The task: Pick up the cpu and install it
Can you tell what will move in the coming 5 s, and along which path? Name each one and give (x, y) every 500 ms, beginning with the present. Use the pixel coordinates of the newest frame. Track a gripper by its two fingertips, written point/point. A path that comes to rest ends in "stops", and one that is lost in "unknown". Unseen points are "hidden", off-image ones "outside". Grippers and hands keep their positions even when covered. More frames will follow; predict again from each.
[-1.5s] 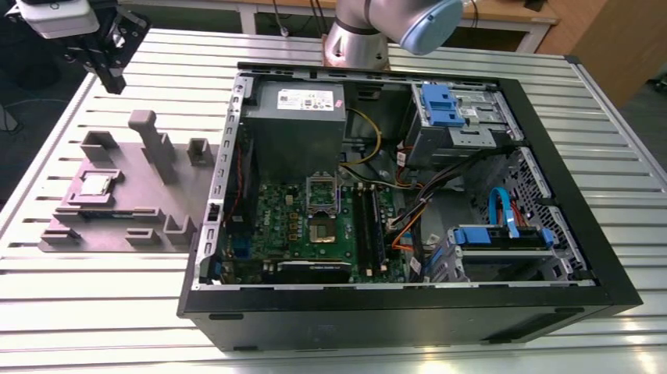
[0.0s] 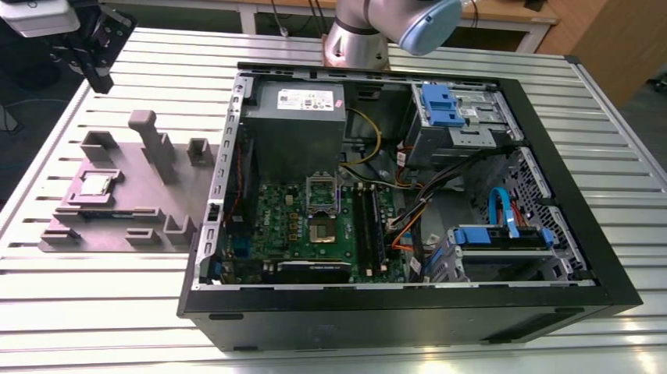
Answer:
gripper: (108, 96)/(108, 96) (104, 96)/(103, 96) (97, 96)/(97, 96) (87, 97)/(87, 97) (77, 98)/(77, 98) (67, 98)/(67, 98) (55, 99)/(55, 99) (36, 99)/(36, 99) (30, 99)/(30, 99) stops

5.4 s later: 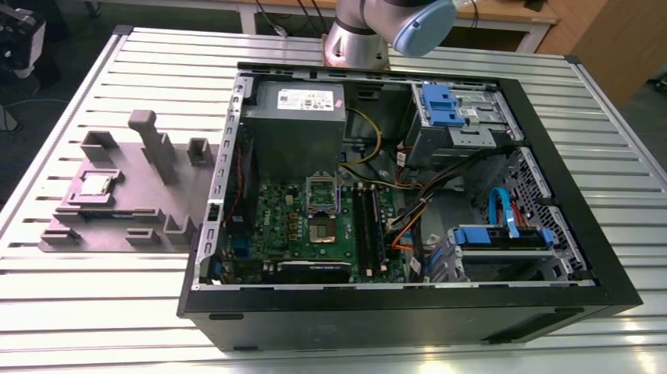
gripper: (32, 100)/(26, 99) (40, 100)/(18, 98) (47, 99)/(8, 97) (52, 102)/(7, 100) (56, 107)/(12, 106) (60, 113)/(16, 112) (63, 119)/(20, 118) (64, 120)/(21, 119) (65, 122)/(22, 121) (67, 125)/(25, 124) (70, 128)/(28, 128)

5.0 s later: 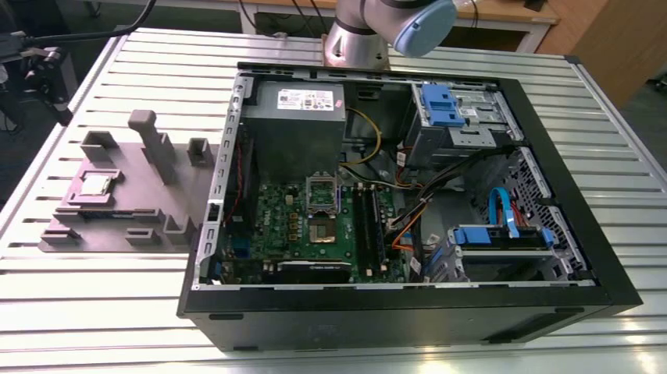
gripper: (70, 128)/(28, 128) (72, 131)/(31, 131) (73, 132)/(32, 132) (73, 133)/(32, 132) (75, 133)/(34, 132) (78, 134)/(37, 133) (79, 135)/(39, 134) (79, 136)/(39, 135) (80, 137)/(40, 136) (83, 141)/(44, 140) (84, 141)/(44, 141)

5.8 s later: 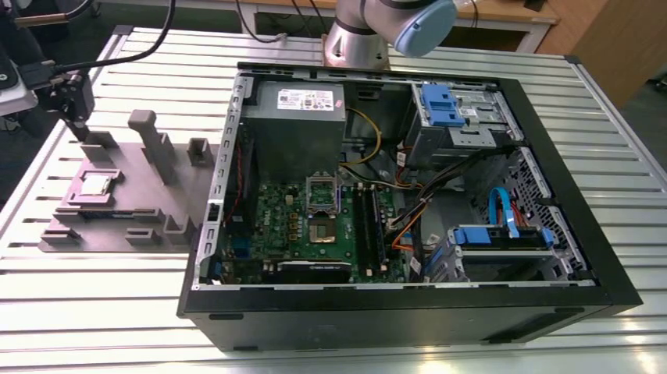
gripper: (87, 144)/(48, 144) (89, 146)/(50, 147) (92, 150)/(53, 151) (95, 154)/(56, 156) (97, 160)/(59, 161) stops

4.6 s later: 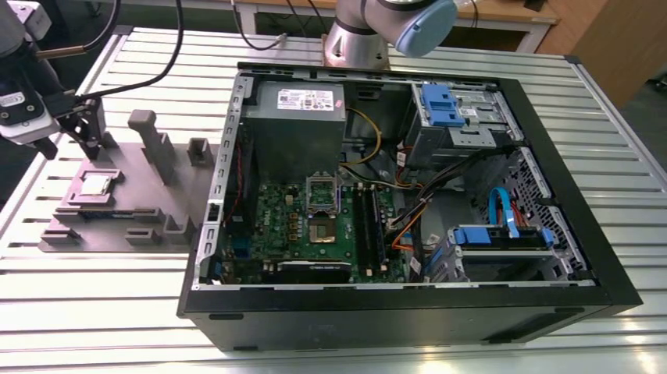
gripper: (98, 162)/(61, 163) (100, 163)/(62, 164) (102, 168)/(65, 169) (105, 171)/(69, 172) (107, 175)/(72, 176) (110, 178)/(75, 180) (111, 181)/(76, 182) (112, 183)/(77, 183) (112, 184)/(78, 184) stops

